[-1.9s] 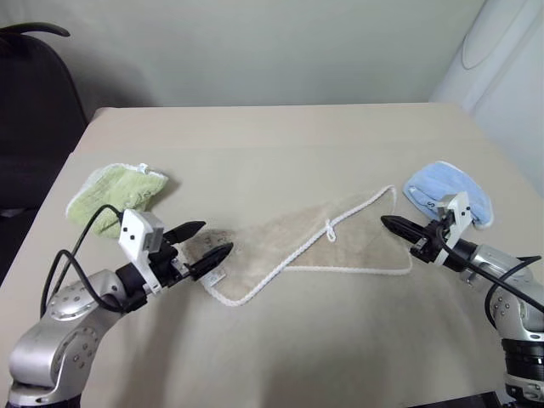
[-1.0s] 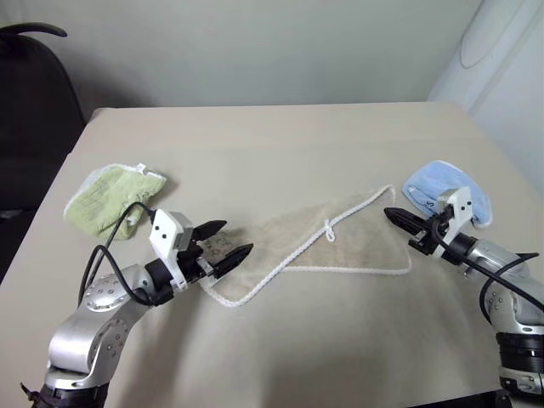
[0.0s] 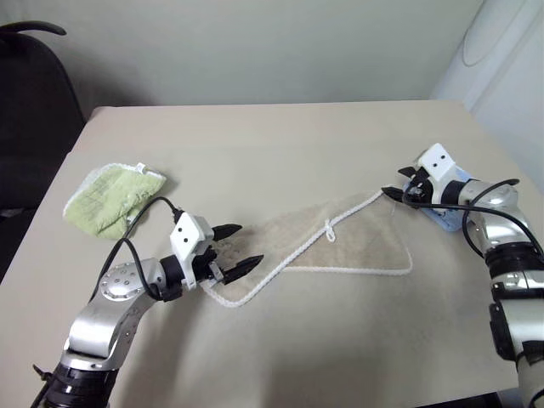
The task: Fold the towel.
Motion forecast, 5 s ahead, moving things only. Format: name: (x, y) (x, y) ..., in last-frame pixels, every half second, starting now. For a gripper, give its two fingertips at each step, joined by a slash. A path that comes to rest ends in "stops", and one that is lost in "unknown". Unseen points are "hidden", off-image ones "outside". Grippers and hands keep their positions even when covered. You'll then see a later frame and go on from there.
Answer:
beige towel with white trim: (304, 243) (304, 243) (304, 243) (304, 243) (303, 243) (300, 243) (299, 243) (298, 243) (287, 183) (275, 108) (287, 195)
left gripper: (242, 226)/(264, 256) (243, 233)/(265, 262) (244, 229)/(266, 258) (244, 229)/(266, 258) (222, 254)/(231, 292) (236, 285)/(228, 329) (238, 291)/(232, 320) (235, 295)/(232, 304) (197, 189)/(197, 192) (152, 53)/(154, 57) (163, 200)/(166, 202)
right gripper: (381, 189)/(398, 171) (388, 198)/(402, 177) (379, 199)/(390, 184) (383, 188)/(386, 185) (378, 188)/(381, 185) (371, 182)/(374, 180) (367, 184)/(370, 182) (365, 185)/(368, 182) (390, 141)/(393, 138) (422, 86)/(425, 82) (402, 218)/(405, 214)

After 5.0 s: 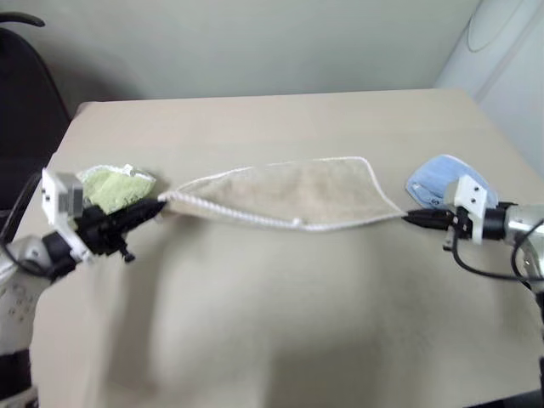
beige towel with white trim: (287, 195) (287, 237) (276, 220) (270, 131) (278, 168) (276, 227) (276, 223) (275, 222) (278, 222) (273, 221) (266, 222)
left gripper: (163, 200)/(166, 202) (169, 263)/(172, 265) (176, 205)/(178, 207) (127, 92)/(129, 95) (133, 164)/(136, 166) (157, 252)/(160, 254) (169, 223)/(171, 224) (163, 215)/(184, 225) (138, 193)/(172, 207) (196, 194)/(224, 215) (229, 201)/(254, 226)
right gripper: (402, 218)/(405, 214) (413, 229)/(415, 225) (383, 182)/(386, 178) (417, 105)/(420, 101) (427, 164)/(430, 160) (418, 214)/(421, 211) (384, 187)/(387, 184) (377, 190)/(388, 172) (398, 181)/(420, 169) (387, 198)/(402, 207) (370, 201)/(379, 223)

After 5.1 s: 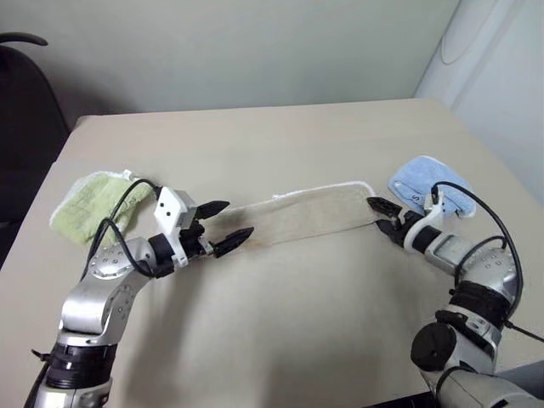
beige towel with white trim: (265, 222) (268, 220) (312, 213) (323, 212) (298, 223) (296, 223) (292, 223) (293, 223) (297, 224) (306, 225) (309, 224)
left gripper: (230, 203)/(254, 228) (227, 206)/(253, 231) (228, 204)/(254, 228) (230, 202)/(256, 226) (233, 203)/(259, 226) (234, 204)/(261, 227) (228, 203)/(254, 217) (230, 231)/(237, 242) (233, 239)/(230, 252) (242, 229)/(236, 248) (243, 222)/(235, 239)
right gripper: (366, 199)/(376, 222) (364, 200)/(374, 218) (405, 183)/(409, 192) (389, 185)/(392, 188) (319, 225)/(323, 226) (318, 215)/(330, 200) (325, 212)/(331, 207) (326, 188)/(330, 186) (324, 176)/(328, 173) stops

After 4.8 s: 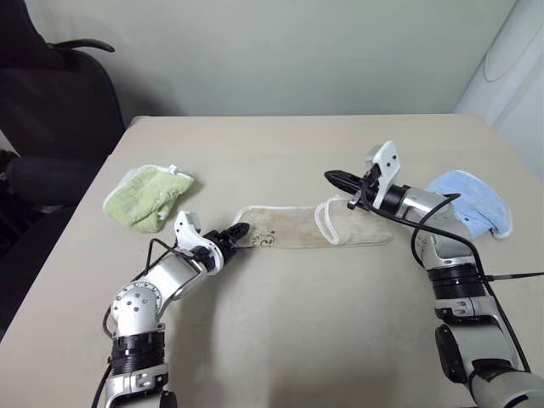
beige towel with white trim: (313, 225) (303, 223) (289, 219) (316, 212) (337, 218) (337, 219) (336, 220) (333, 222) (332, 223) stops
left gripper: (249, 224)/(240, 244) (234, 221)/(229, 233) (217, 209)/(215, 214) (292, 171)/(291, 176) (372, 220)/(365, 236) (335, 193)/(339, 202) (312, 187)/(323, 192) (306, 200)/(314, 204) (235, 201)/(245, 204) (224, 205)/(234, 207) (232, 205)/(242, 208)
right gripper: (324, 174)/(327, 172) (324, 176)/(327, 174) (324, 177)/(327, 174) (337, 168)/(341, 167) (388, 151)/(392, 149) (373, 165)/(377, 162) (351, 190)/(354, 187) (340, 214)/(344, 212) (362, 194)/(368, 191) (352, 199)/(362, 205) (334, 212)/(343, 217)

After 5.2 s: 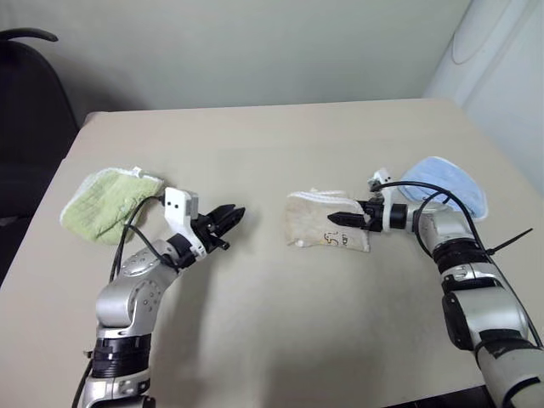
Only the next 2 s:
beige towel with white trim: (326, 221) (380, 185) (434, 150) (447, 173) (448, 180)
left gripper: (235, 205)/(246, 208) (243, 203)/(253, 207) (251, 202)/(260, 205) (255, 203)/(265, 207) (248, 202)/(258, 205)
right gripper: (327, 217)/(335, 221) (387, 181)/(392, 185) (446, 145)/(449, 150) (450, 174)/(453, 180) (468, 170)/(470, 179)

